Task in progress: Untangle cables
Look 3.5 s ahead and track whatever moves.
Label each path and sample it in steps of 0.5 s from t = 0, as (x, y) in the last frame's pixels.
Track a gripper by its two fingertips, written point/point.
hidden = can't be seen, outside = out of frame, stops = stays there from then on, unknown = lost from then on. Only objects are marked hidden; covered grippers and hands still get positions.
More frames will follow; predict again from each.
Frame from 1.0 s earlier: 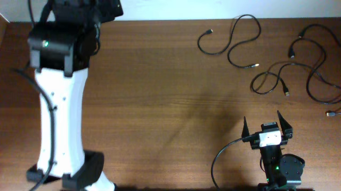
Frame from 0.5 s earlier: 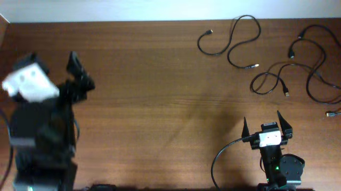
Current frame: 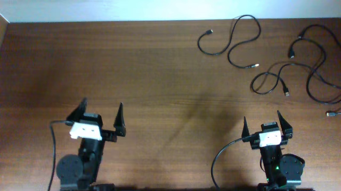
robot's left gripper: (87, 99)/(120, 103) (86, 117)/(116, 115) stops

